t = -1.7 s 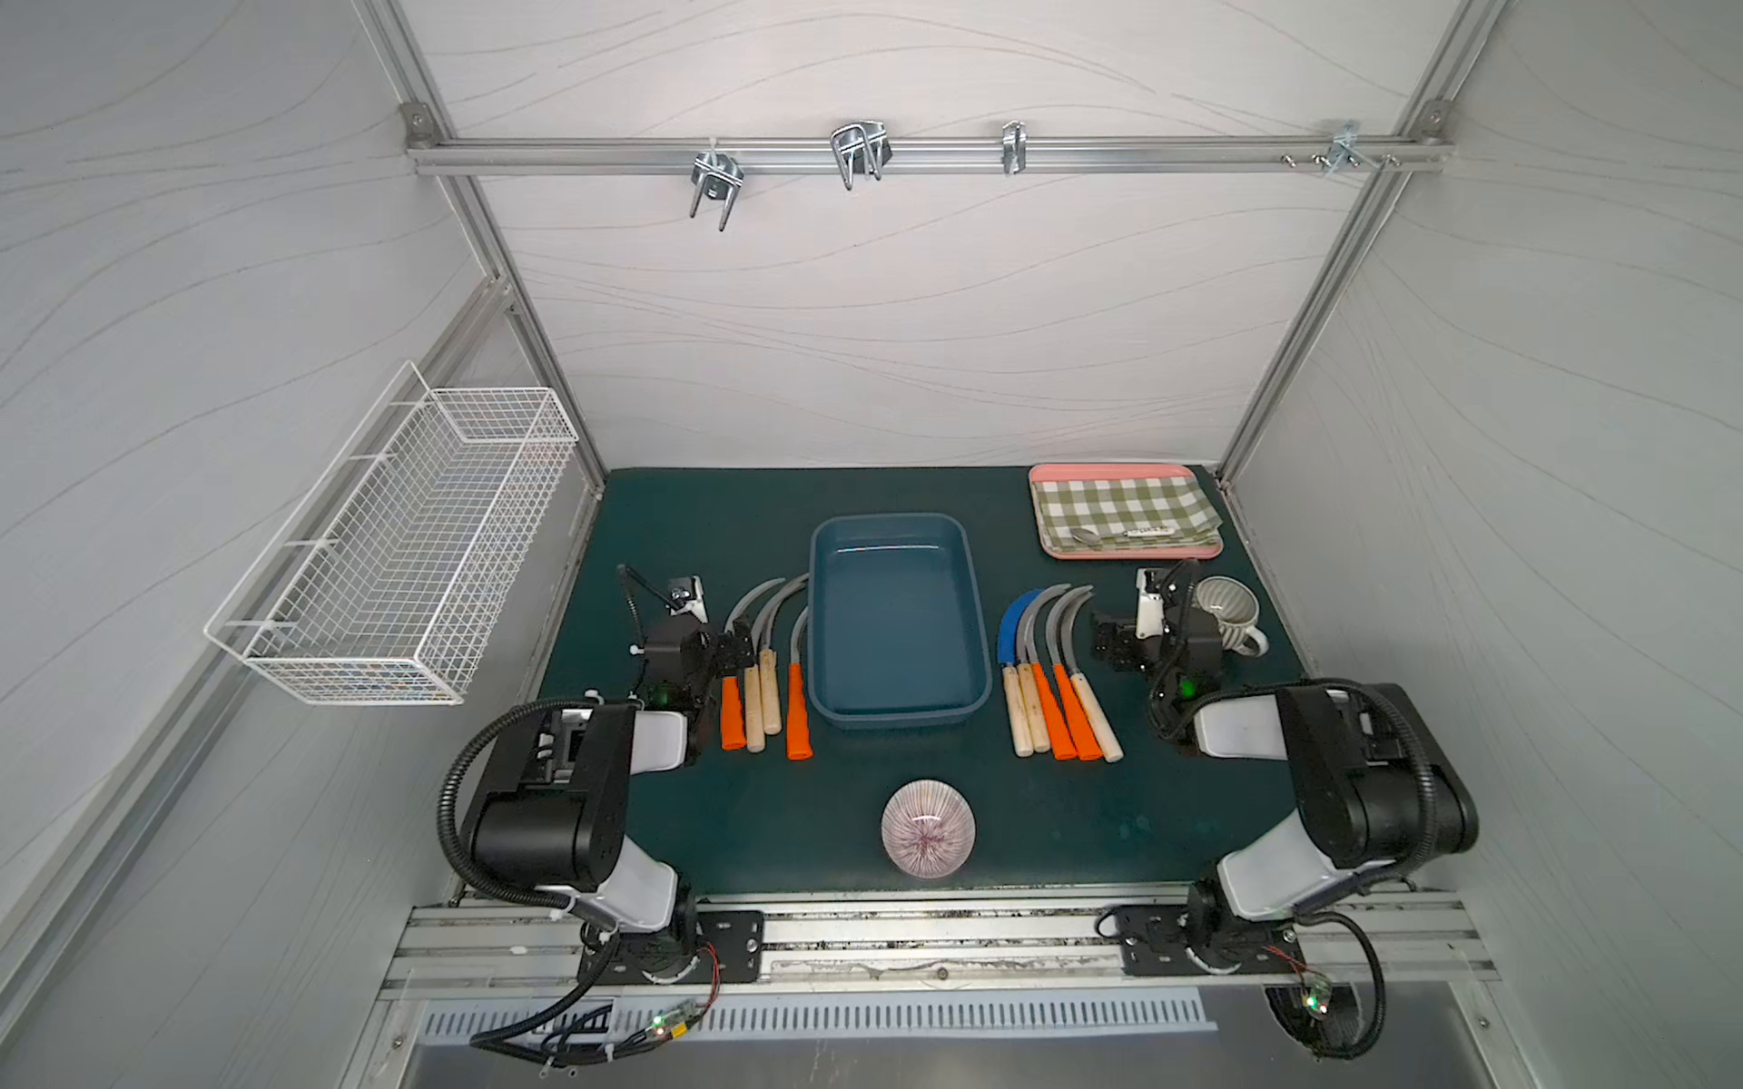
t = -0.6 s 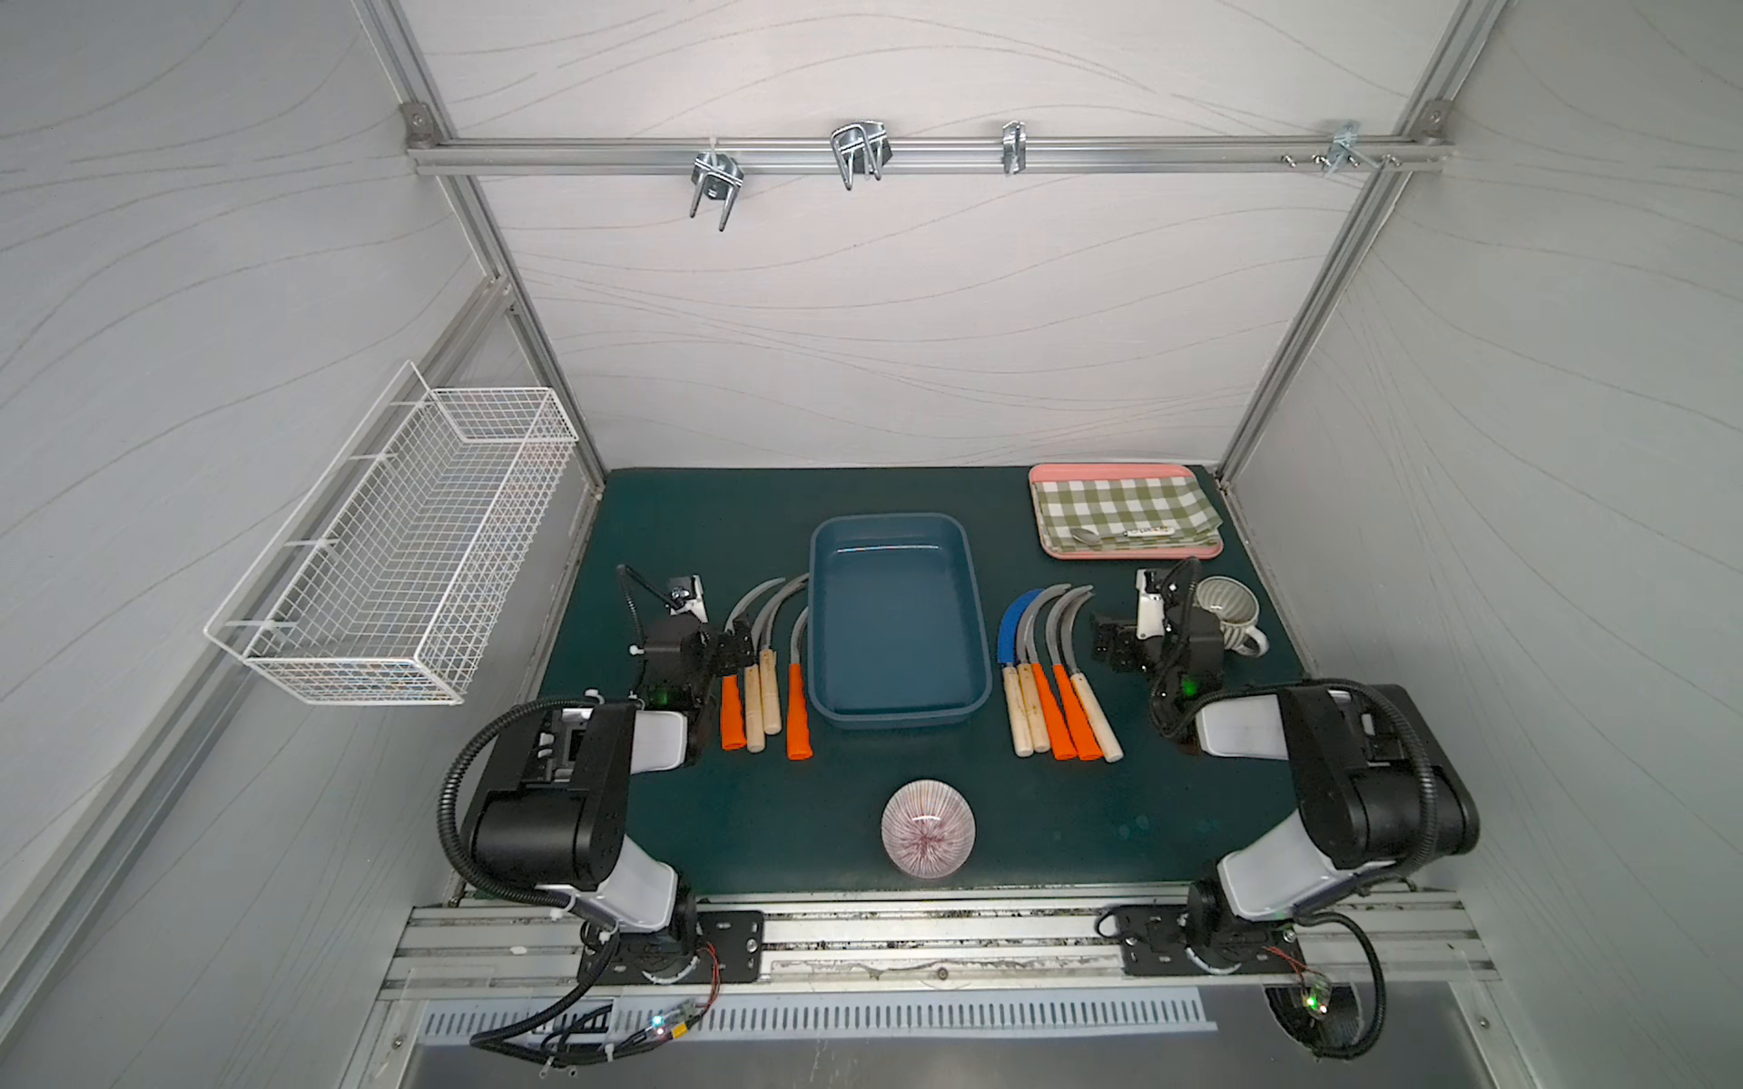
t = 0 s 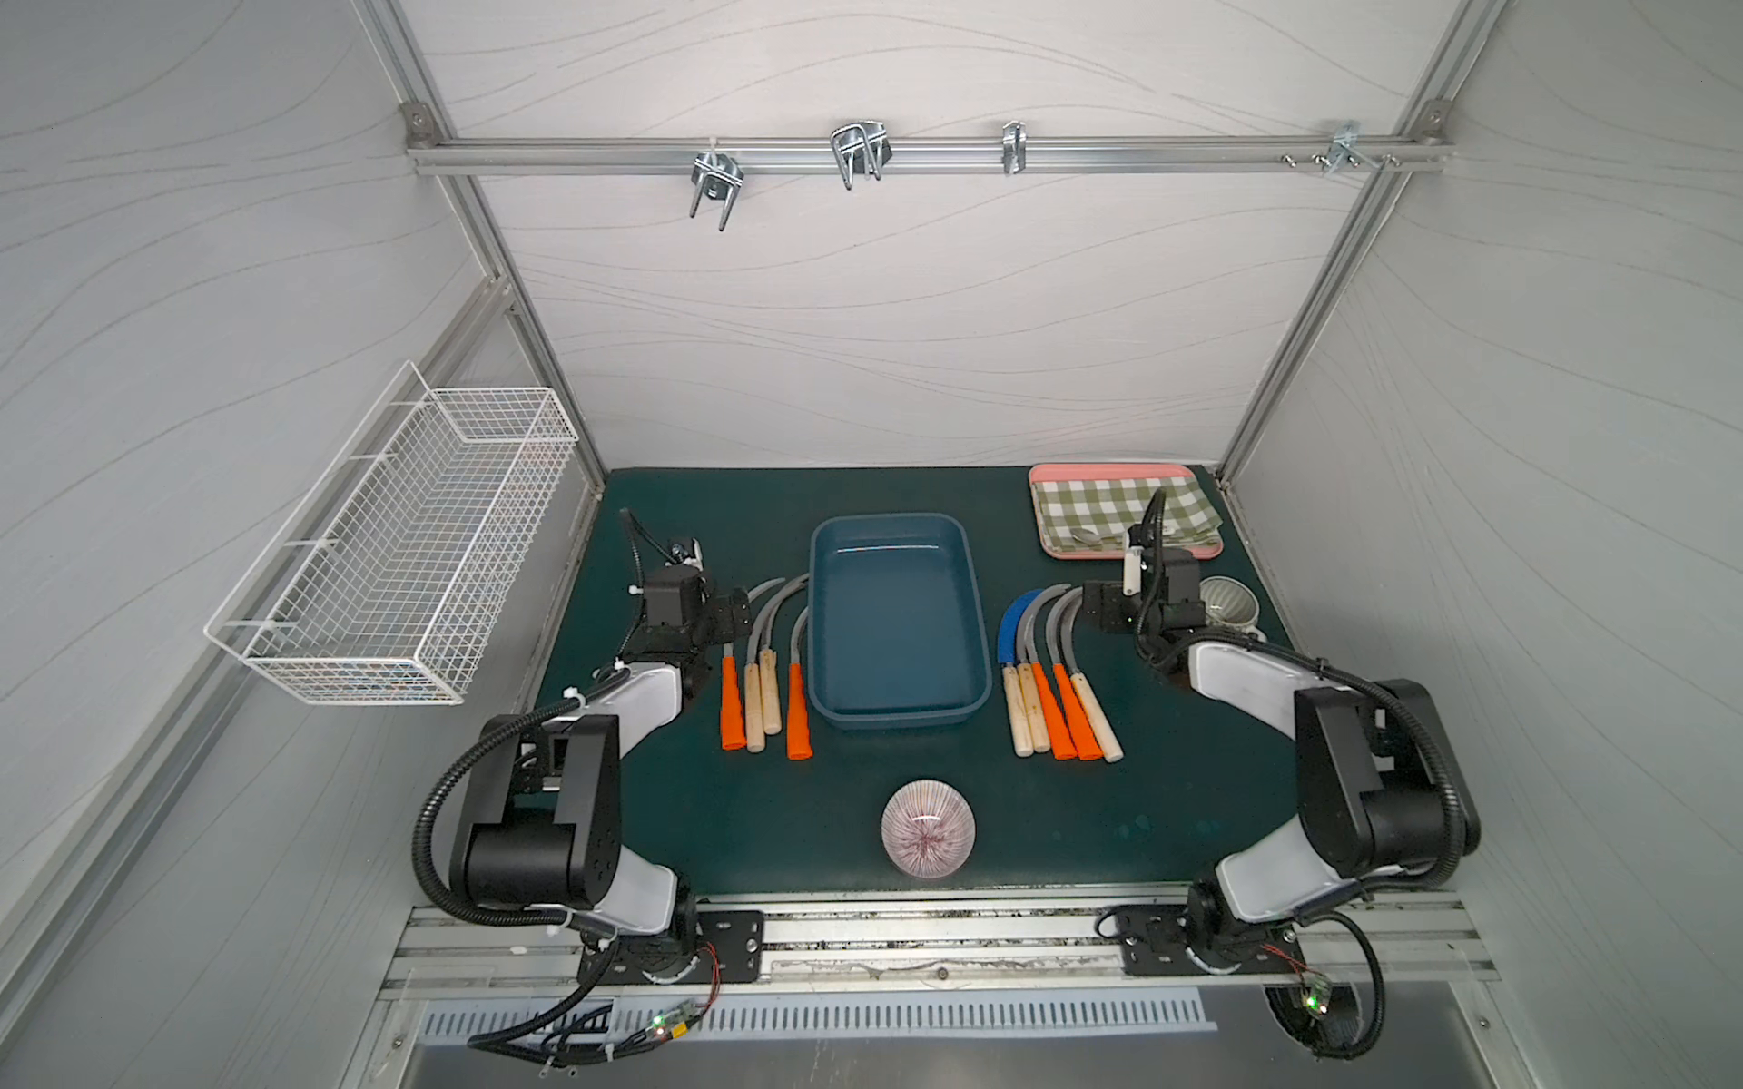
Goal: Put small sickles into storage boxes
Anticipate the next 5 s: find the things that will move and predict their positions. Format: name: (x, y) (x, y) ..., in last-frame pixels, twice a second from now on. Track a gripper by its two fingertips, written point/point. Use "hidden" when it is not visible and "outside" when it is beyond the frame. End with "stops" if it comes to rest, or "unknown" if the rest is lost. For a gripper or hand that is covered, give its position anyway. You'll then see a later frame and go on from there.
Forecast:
wooden-handled sickle: (1087, 678) (1087, 678) (1087, 678) (1087, 678) (1087, 678) (1097, 678) (1107, 669) (1110, 649) (1098, 613) (1056, 579) (1009, 567)
left gripper: (746, 621)/(741, 594) (804, 641)/(802, 607) (860, 689)/(865, 649) (906, 745)/(917, 701) (926, 760)/(937, 713) (926, 760)/(937, 713) (926, 760)/(938, 712) (926, 752)/(939, 704) (921, 714)/(932, 668) (907, 678)/(917, 631) (882, 660)/(886, 611)
right gripper: (1084, 618)/(1087, 588) (1071, 627)/(1074, 592) (1068, 652)/(1079, 617) (1079, 687)/(1103, 662) (1091, 709)/(1125, 700) (1092, 713)/(1122, 709) (1096, 706)/(1119, 704) (1098, 688)/(1120, 688) (1084, 657)/(1106, 656) (1042, 628)/(1064, 626) (996, 617)/(1018, 615)

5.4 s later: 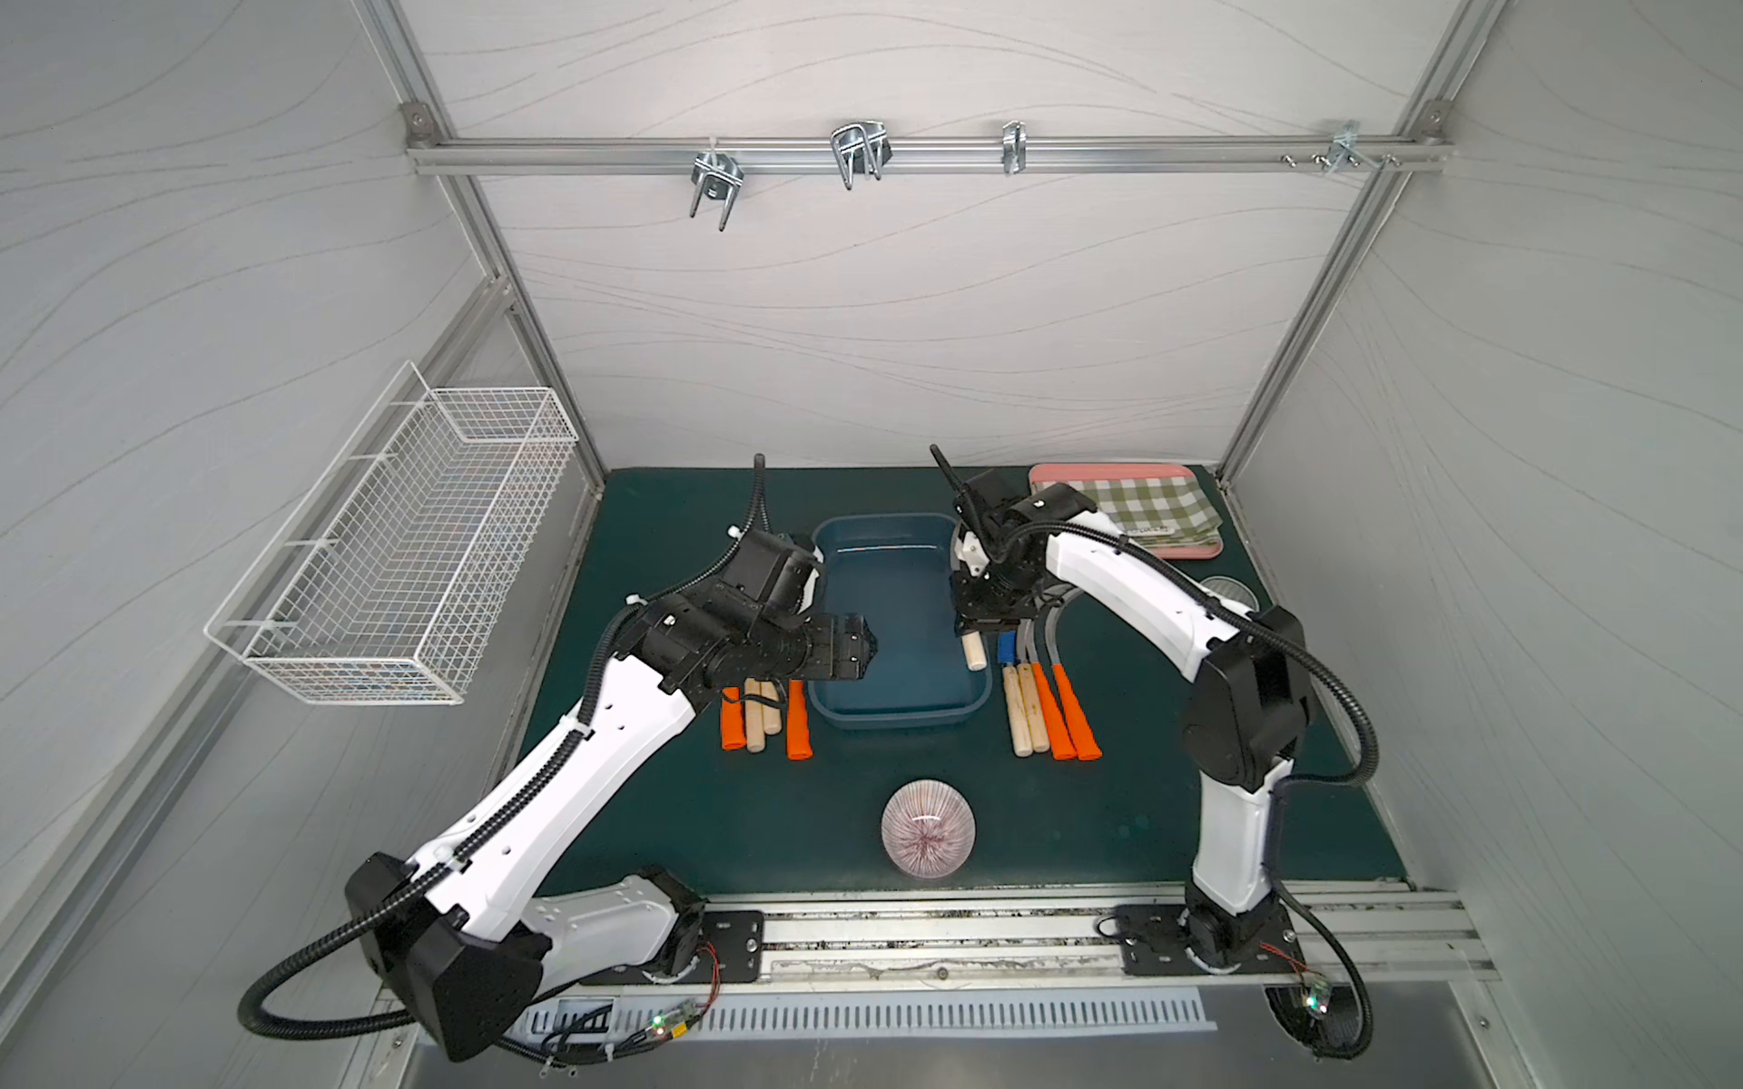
wooden-handled sickle: (972, 580) (940, 599) (929, 610) (923, 613) (929, 632) stops
left gripper: (861, 675)/(866, 626) (847, 697)/(855, 651) (847, 705)/(855, 659) (847, 705)/(855, 659) (843, 704)/(849, 659) (813, 707)/(828, 674) (764, 714)/(799, 702) (752, 712)/(788, 708) (754, 701)/(790, 698) (762, 695)/(792, 692) (770, 689)/(793, 689)
right gripper: (959, 626)/(980, 623) (929, 640)/(950, 637) (918, 648)/(940, 645) (910, 648)/(934, 645) (904, 637)/(940, 620) (908, 643)/(931, 613) (909, 670)/(925, 628) (903, 699)/(914, 651) stops

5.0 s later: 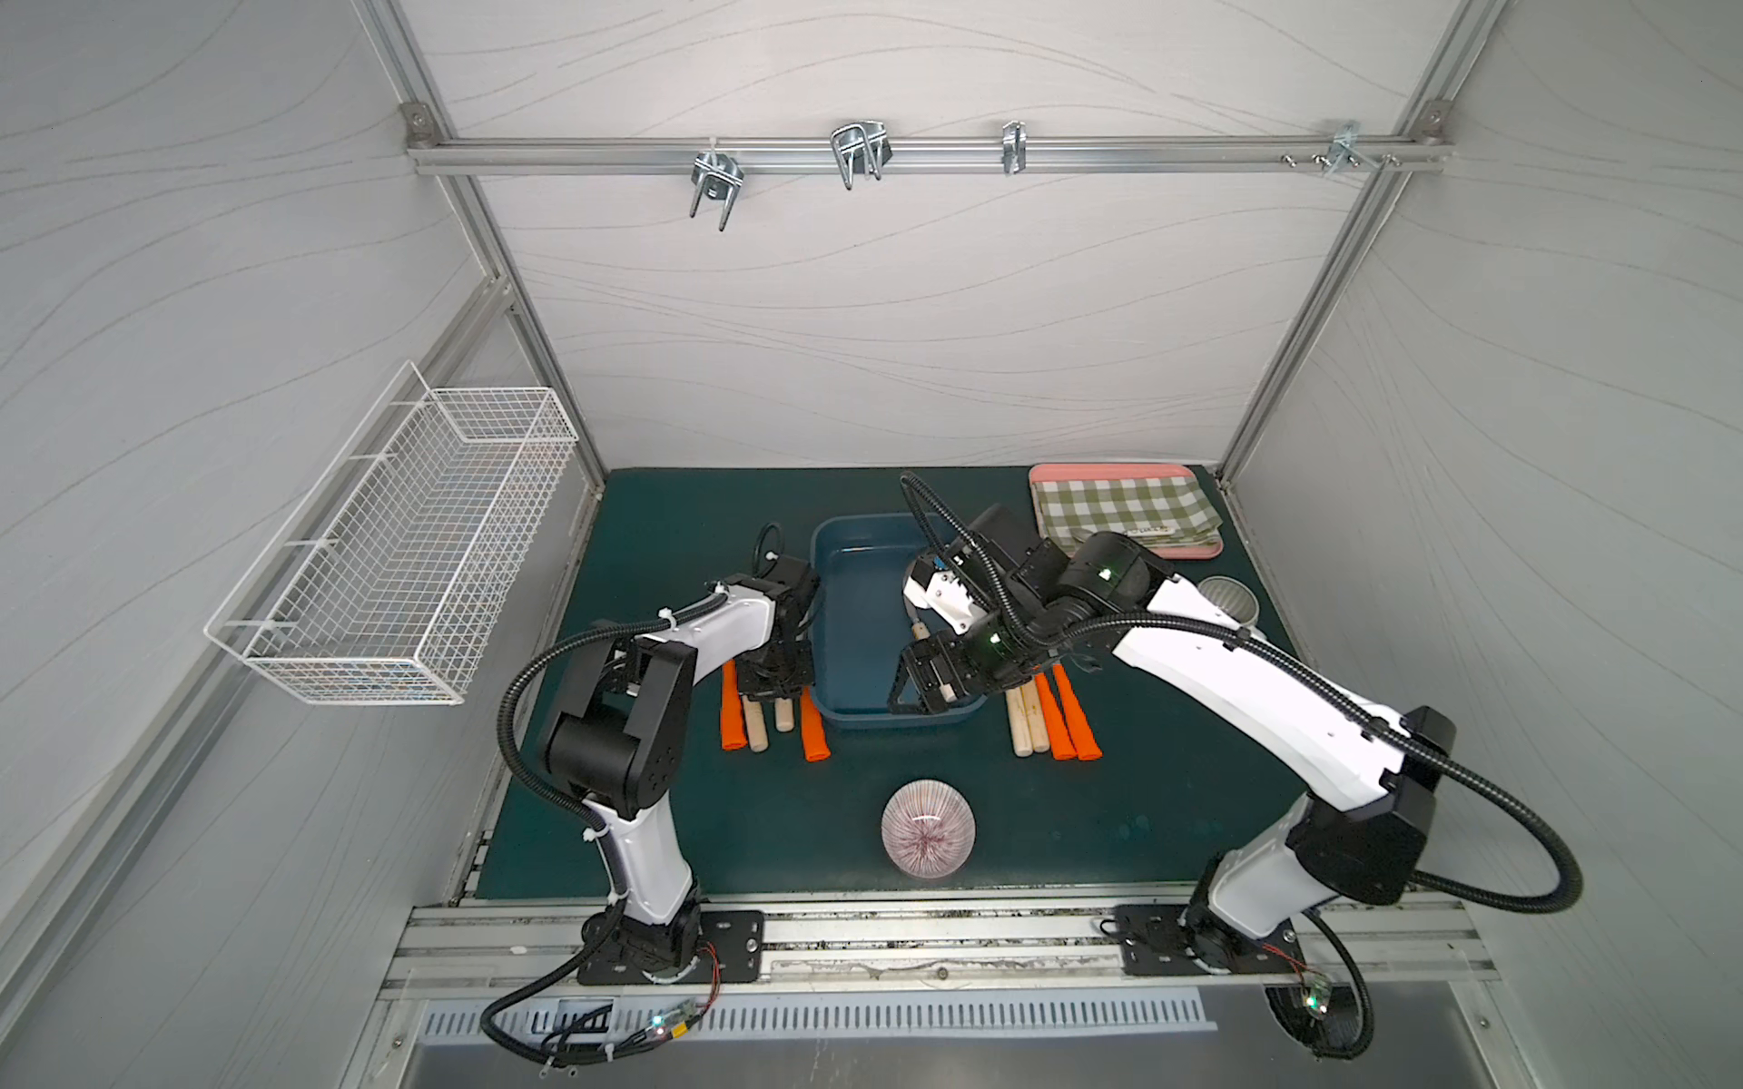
wooden-handled sickle: (784, 653) (778, 641) (768, 627) (759, 615) (768, 601) (814, 597) (842, 605) (855, 608) (853, 621) stops
left gripper: (771, 689)/(793, 689) (763, 681)/(784, 681) (752, 672)/(773, 672) (743, 665)/(764, 665) (755, 656)/(776, 656) (799, 651)/(821, 651) (820, 651)/(842, 651) (827, 648)/(850, 648) (817, 641)/(862, 640) (824, 623)/(876, 611) (847, 660)/(867, 626)
right gripper: (893, 705)/(904, 656) (892, 705)/(903, 656) (889, 701)/(900, 652) (886, 693)/(897, 646) (893, 673)/(901, 627) (932, 641)/(940, 594) (940, 651)/(948, 605) (940, 656)/(948, 610) (940, 660)/(948, 613) (949, 674)/(958, 628) (977, 691)/(985, 649)

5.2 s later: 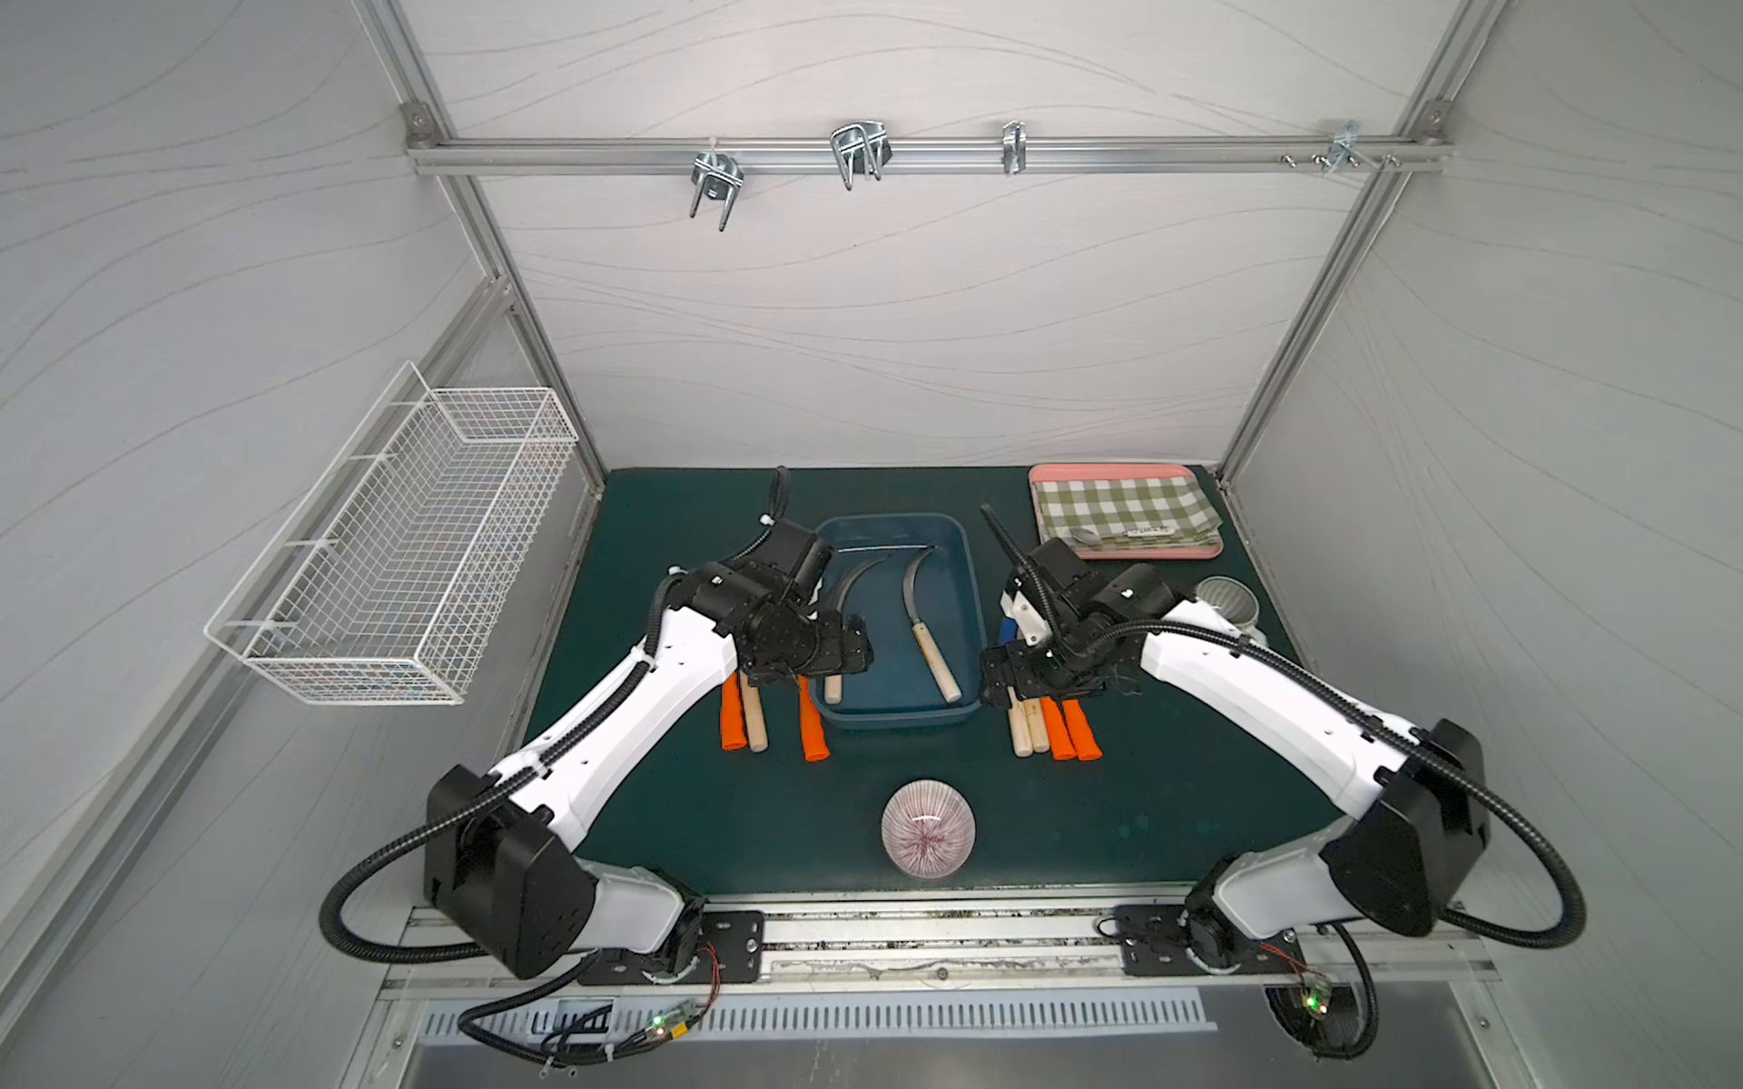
wooden-handled sickle: (1035, 675) (1035, 675) (1035, 675) (1035, 675) (1035, 675) (1034, 672) (1029, 656) (1025, 633) (1008, 605) (977, 587) (945, 596)
left gripper: (855, 672)/(863, 632) (838, 725)/(846, 681) (828, 759)/(836, 713) (829, 762)/(837, 715) (832, 761)/(841, 713) (833, 760)/(844, 713) (838, 752)/(849, 706) (847, 738)/(858, 691) (855, 710)/(865, 663) (852, 694)/(859, 647) (833, 698)/(839, 649)
right gripper: (986, 697)/(994, 656) (1003, 709)/(1026, 688) (1016, 718)/(1049, 711) (1020, 720)/(1052, 715) (1019, 718)/(1048, 713) (1019, 715)/(1044, 712) (1016, 701)/(1040, 699) (1014, 683)/(1036, 681) (999, 658)/(1021, 655) (970, 642)/(991, 638) (941, 651)/(963, 645)

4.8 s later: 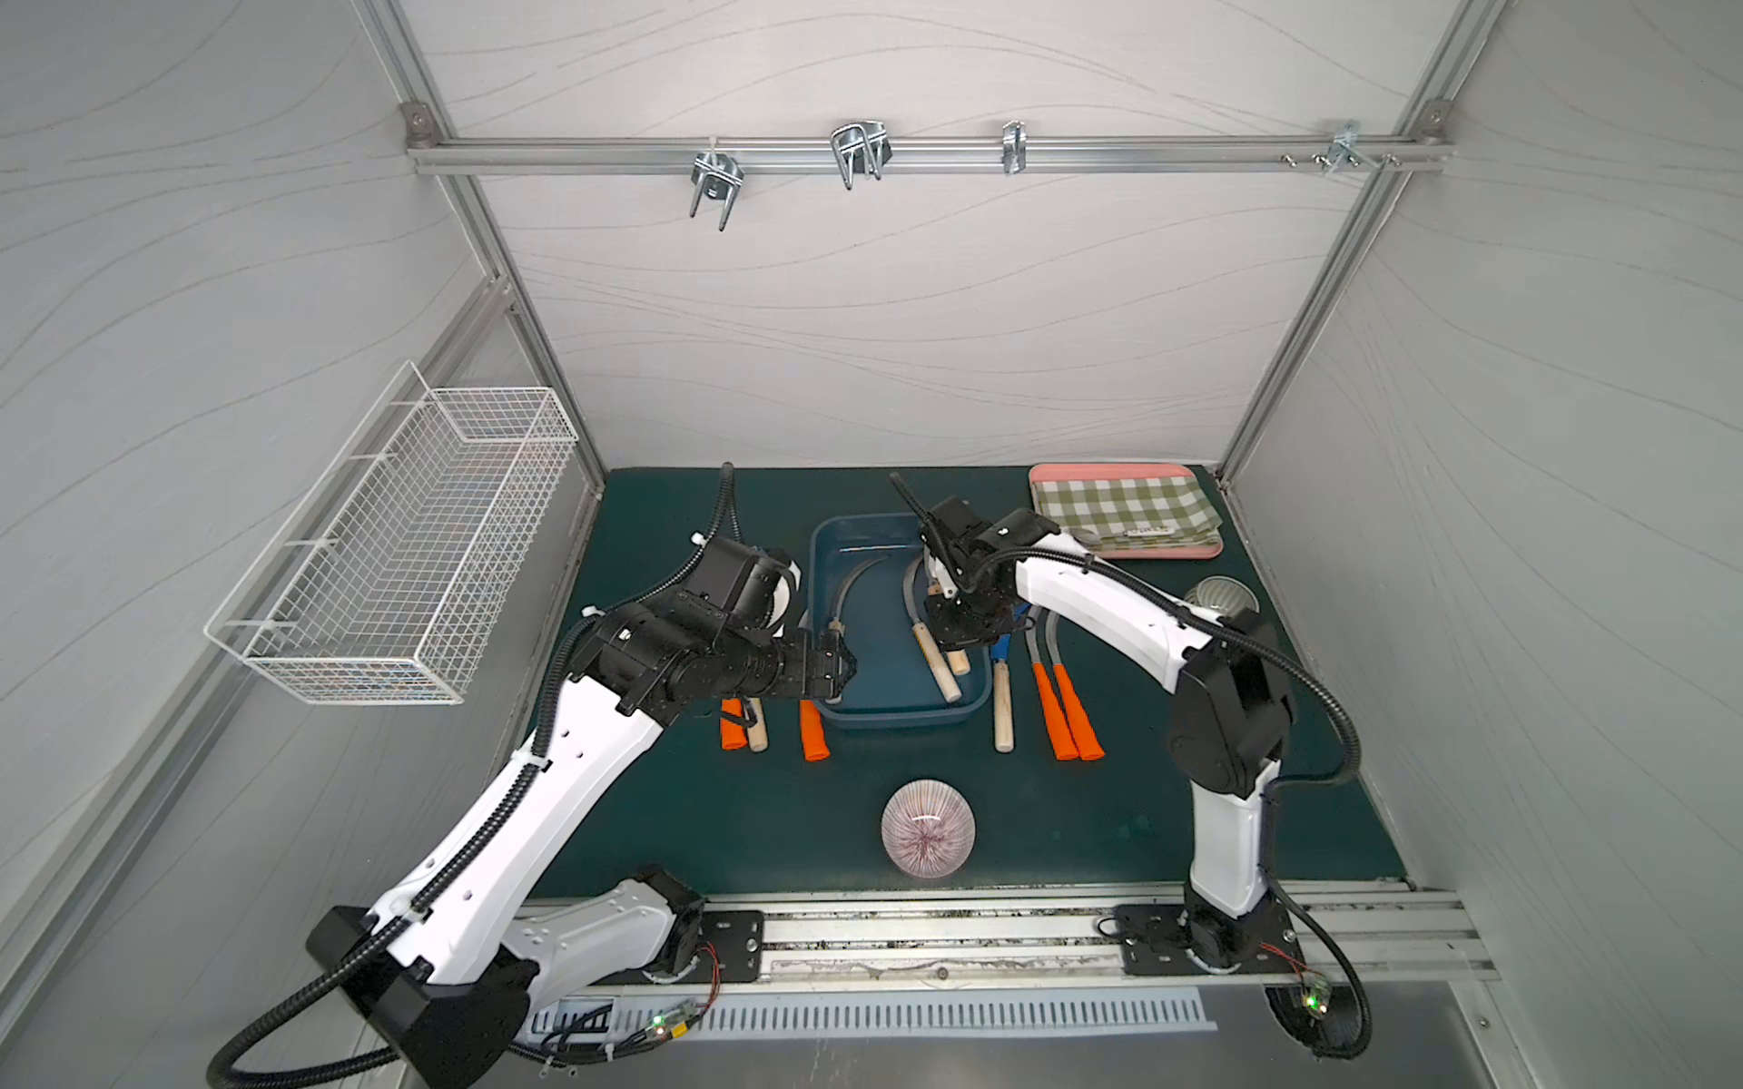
left gripper: (839, 694)/(844, 645) (828, 703)/(833, 654) (828, 705)/(833, 656) (830, 705)/(836, 656) (837, 708)/(844, 659) (851, 720)/(860, 671) (874, 743)/(884, 694) (889, 765)/(901, 716) (889, 776)/(903, 727) stops
right gripper: (942, 645)/(964, 640) (939, 657)/(960, 652) (937, 659)/(959, 653) (930, 659)/(966, 649) (932, 652)/(967, 635) (949, 660)/(982, 640) (986, 692)/(1020, 674) (1023, 720)/(1058, 708) (1038, 730)/(1071, 723) stops

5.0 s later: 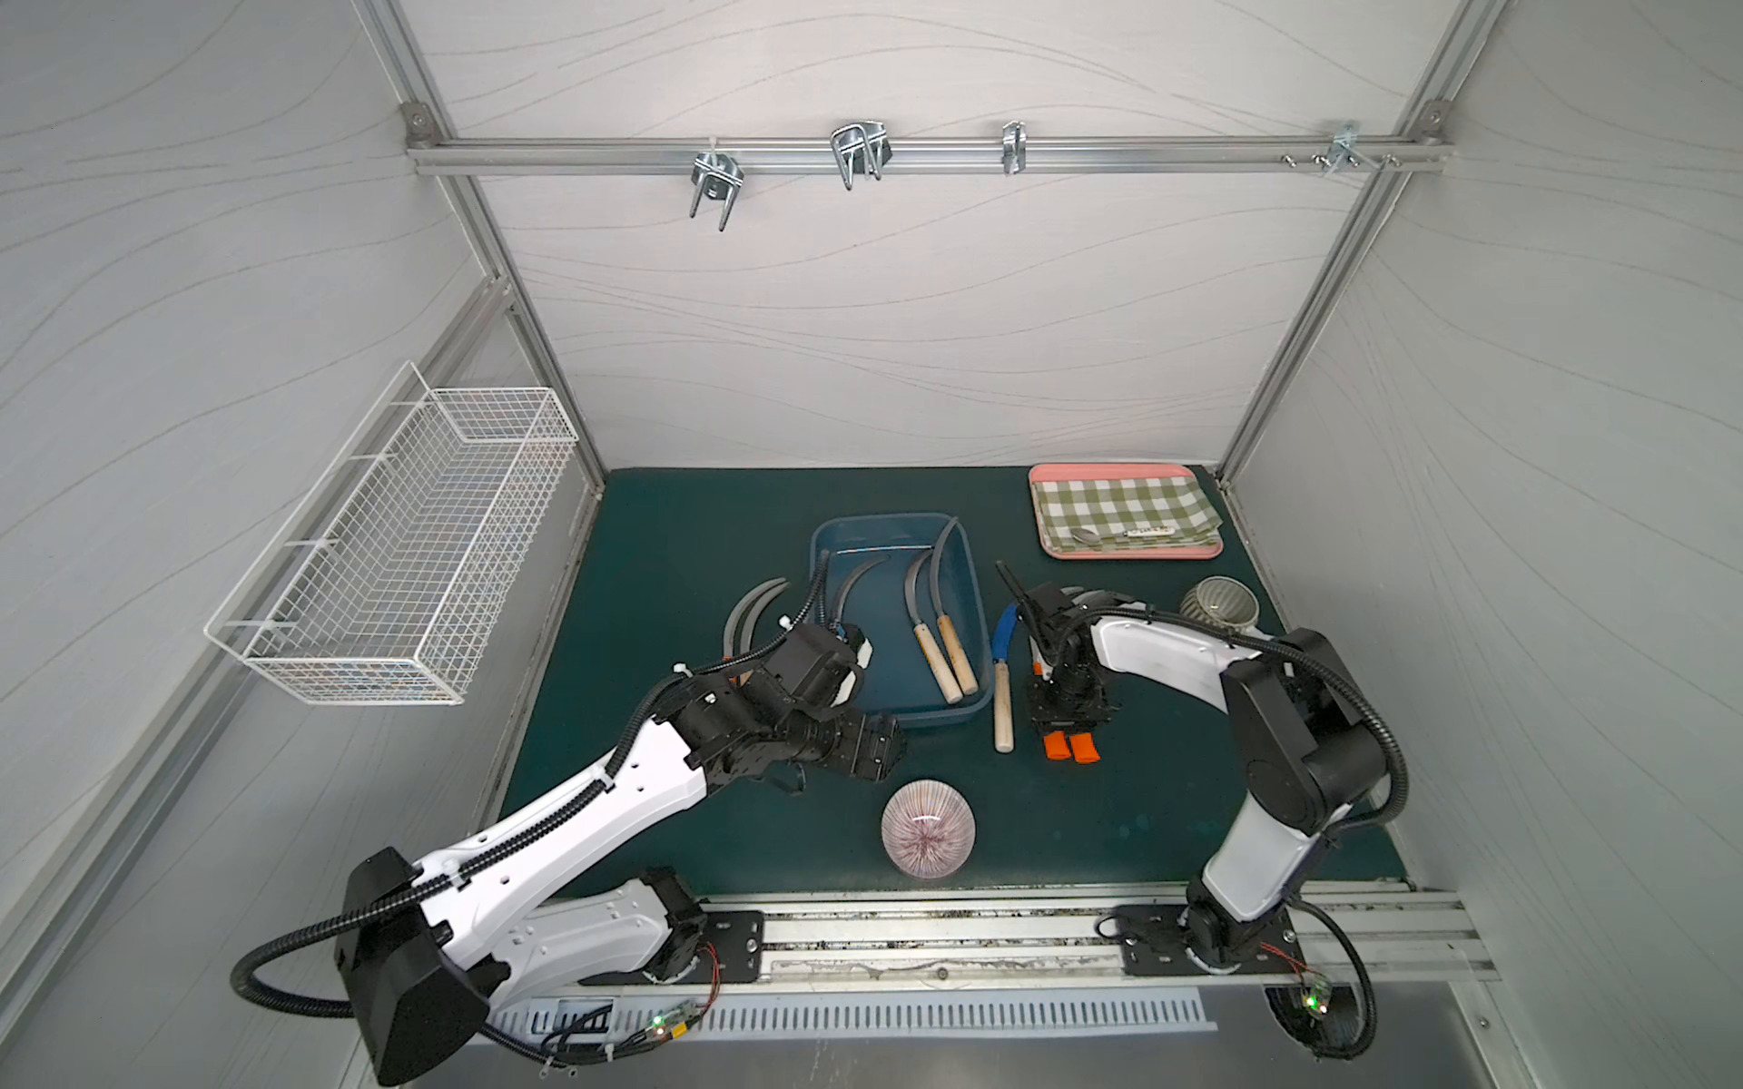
orange-handled sickle: (1046, 678) (1037, 656) (1035, 634) (1008, 602) (967, 572) (933, 588) (915, 602) (901, 616) (890, 630) (888, 645) (888, 645)
left gripper: (880, 779)/(896, 730) (880, 774)/(896, 725) (882, 760)/(899, 711) (876, 738)/(892, 689) (861, 711)/(877, 662) (843, 702)/(852, 652) (828, 707)/(837, 659) (824, 714)/(832, 667) (825, 720)/(833, 671) (833, 713)/(842, 667) (842, 711)/(850, 664)
right gripper: (1040, 727)/(1065, 724) (1032, 706)/(1056, 703) (1032, 692)/(1054, 689) (1006, 662)/(1028, 658) (967, 634)/(989, 629) (933, 648)/(955, 643) (914, 657)/(936, 651) (898, 666)/(922, 661) (894, 664)/(920, 657) (915, 621)/(940, 607) (904, 632)/(929, 615)

